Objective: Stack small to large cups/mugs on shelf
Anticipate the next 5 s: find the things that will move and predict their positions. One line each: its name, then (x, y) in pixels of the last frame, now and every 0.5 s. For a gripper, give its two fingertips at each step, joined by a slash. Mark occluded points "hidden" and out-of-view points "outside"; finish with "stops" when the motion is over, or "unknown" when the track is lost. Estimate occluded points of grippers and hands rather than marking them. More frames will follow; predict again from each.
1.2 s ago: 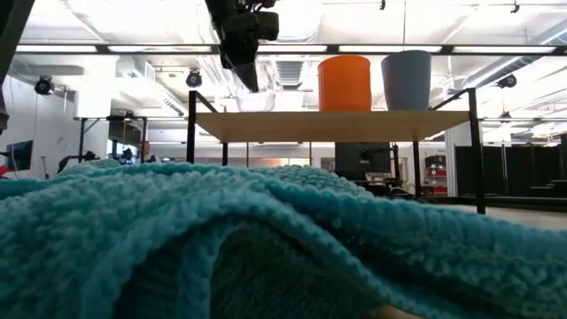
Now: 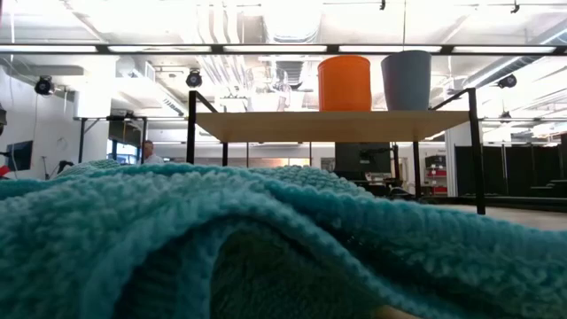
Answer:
robot's left gripper: outside outside outside outside outside outside (125, 7)/outside (130, 28)/(123, 18) (133, 33)/(126, 23) (136, 44)/(129, 35) (136, 45)/(129, 36)
robot's right gripper: outside outside outside outside outside outside outside outside outside outside/(509, 7) (504, 19)/(495, 26)

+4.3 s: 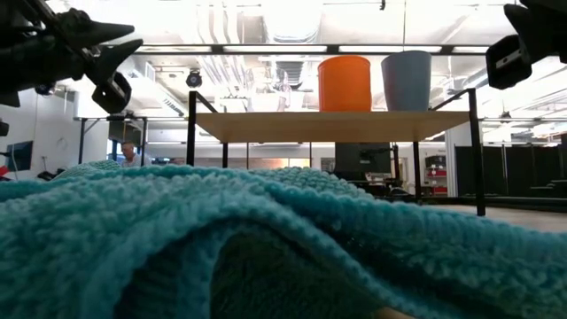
robot's right gripper: outside/(509, 7) (509, 17)/(499, 24) (504, 19)/(495, 25) stops

